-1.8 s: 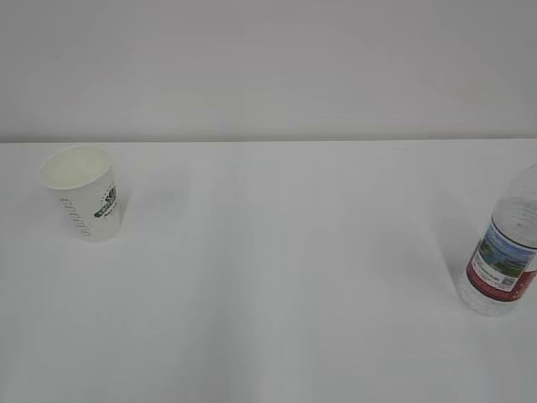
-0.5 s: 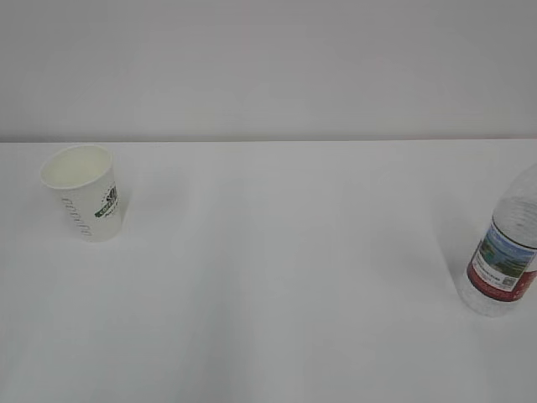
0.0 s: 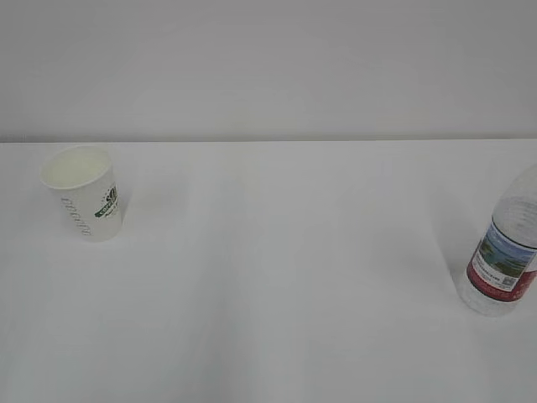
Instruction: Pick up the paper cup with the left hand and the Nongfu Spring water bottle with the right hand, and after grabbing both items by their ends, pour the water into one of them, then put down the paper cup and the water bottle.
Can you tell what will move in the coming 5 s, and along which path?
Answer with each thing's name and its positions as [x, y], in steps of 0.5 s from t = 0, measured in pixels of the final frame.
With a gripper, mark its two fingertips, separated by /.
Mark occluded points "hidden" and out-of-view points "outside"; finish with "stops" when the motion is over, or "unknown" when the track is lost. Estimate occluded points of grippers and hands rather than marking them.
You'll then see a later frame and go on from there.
robot's left gripper: outside outside outside outside outside outside outside outside outside outside outside/[28, 208]

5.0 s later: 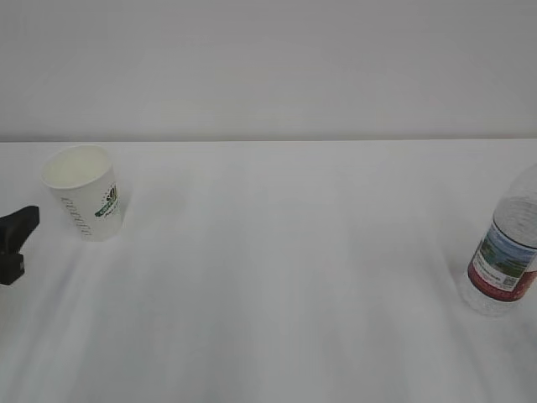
robot's left gripper: outside/[34, 210] [14, 260]/[53, 266] [20, 266]/[57, 271] [22, 266]/[56, 271] [22, 266]/[56, 270] [27, 267]/[60, 271] [29, 267]/[63, 272] [30, 268]/[63, 272] [30, 268]/[63, 272] [21, 266]/[55, 269] [15, 265]/[60, 271]
robot's right gripper: outside outside outside [526, 222]/outside [516, 225]/outside [514, 225]/outside [494, 240]/outside [489, 269]/outside [483, 287]/[535, 275] [483, 291]/[535, 276] [480, 288]/[532, 279]

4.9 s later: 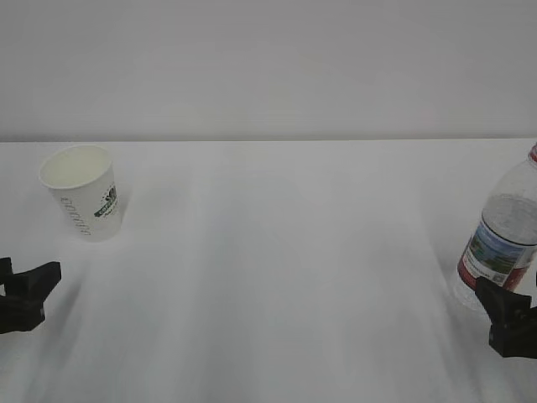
clear plastic water bottle: [504, 233] [504, 233] [502, 228] [499, 222] [496, 216] [491, 206] [487, 197] [482, 195] [483, 199] [495, 178] [508, 155]
robot's left gripper: [17, 266]/[58, 269] [14, 262]/[63, 272] [14, 262]/[63, 272] [18, 262]/[65, 273] stops
robot's right gripper: [480, 288]/[532, 279] [476, 286]/[527, 276] [473, 276]/[524, 266] [475, 265]/[527, 257] [464, 244]/[515, 238] [450, 233]/[499, 227] [443, 229]/[490, 222] [446, 228]/[484, 223] [443, 233]/[481, 227] [450, 203]/[489, 195] [463, 189]/[504, 180]

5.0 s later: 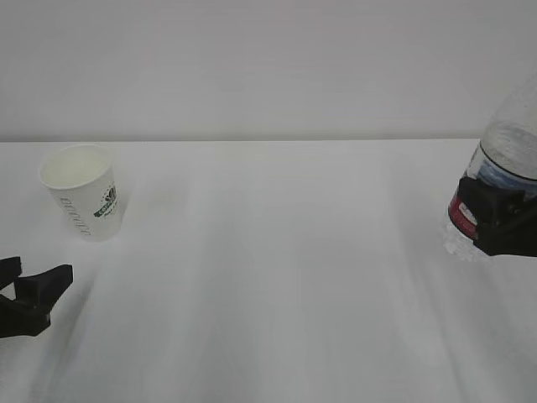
white paper cup: [85, 192] [85, 192] [85, 192] [85, 192] [86, 190] [87, 185] [93, 178] [89, 180] [79, 190] [89, 210] [106, 230]
clear plastic water bottle: [509, 154] [502, 166] [502, 166] [502, 166] [502, 166] [502, 166] [501, 166] [500, 167] [497, 170] [480, 184] [463, 197]
robot's left gripper: [26, 266]/[68, 273] [38, 241]/[79, 246] [56, 227]/[95, 232] [73, 224]/[117, 231] [73, 215]/[118, 221] [79, 199]/[123, 205] [86, 186]/[129, 191] [87, 191]/[123, 196] [74, 198]/[113, 207] [86, 222]/[122, 237] [123, 233]/[151, 258]
robot's right gripper: [462, 189]/[504, 180] [459, 198]/[500, 188] [459, 198]/[500, 188] [459, 198]/[500, 188] [458, 198]/[499, 188] [458, 198]/[499, 189] [457, 199]/[498, 189] [457, 199]/[498, 189] [455, 201]/[495, 191] [439, 213]/[477, 201] [418, 235]/[452, 218]

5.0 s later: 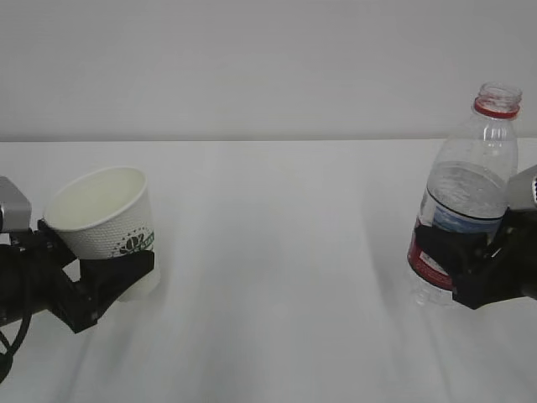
white paper cup: [106, 230] [122, 248] [167, 285] [221, 278] [264, 274] [277, 293] [283, 303] stops
clear plastic water bottle: [463, 197] [442, 192] [432, 192] [421, 168] [408, 143] [391, 136] [369, 133] [359, 112] [361, 111] [356, 111] [353, 94]
robot's left gripper: [123, 233]/[151, 258] [143, 248]/[164, 285] [192, 284]/[207, 337] [247, 289]/[262, 354] [282, 273]/[301, 336] [301, 300]/[319, 371] stops
robot's right gripper: [418, 235]/[452, 218] [400, 232]/[431, 211] [391, 235]/[419, 212] [383, 222]/[410, 196] [368, 191]/[393, 162] [357, 186]/[378, 153] [333, 199]/[352, 161] [330, 169]/[347, 125] [338, 169]/[355, 125] [332, 170]/[346, 122] [332, 153]/[345, 101]

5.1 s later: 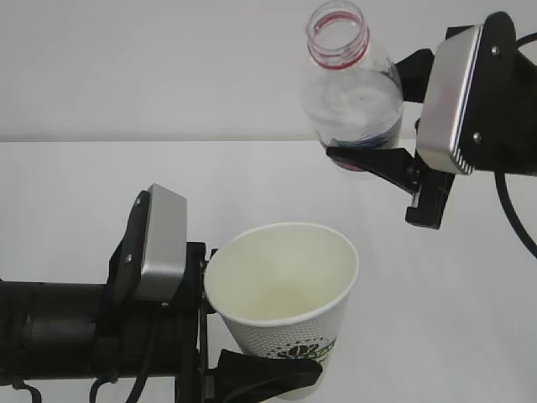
white paper cup: [283, 303] [283, 301] [281, 285] [289, 276] [297, 253] [292, 235] [291, 237] [294, 244] [295, 249] stops
clear plastic water bottle: [352, 91] [352, 72] [351, 75] [350, 75] [349, 80] [348, 86] [348, 83] [347, 82] [348, 87] [349, 94] [349, 95]
robot's left gripper: [301, 303]/[318, 370] [302, 301]/[320, 369] [300, 285]/[320, 351] [299, 286]/[319, 347] [313, 254]/[334, 313] [303, 231]/[326, 290] [304, 237]/[325, 299] [310, 248]/[329, 314] [312, 249]/[330, 315] stops
robot's right gripper: [332, 144]/[345, 91] [331, 125]/[344, 70] [332, 125]/[343, 69] [332, 125]/[343, 69] [333, 126]/[342, 69] [334, 126]/[342, 68] [334, 113]/[343, 54] [335, 112]/[343, 53] [336, 112]/[342, 53] [337, 112]/[341, 53] [338, 106]/[341, 47]

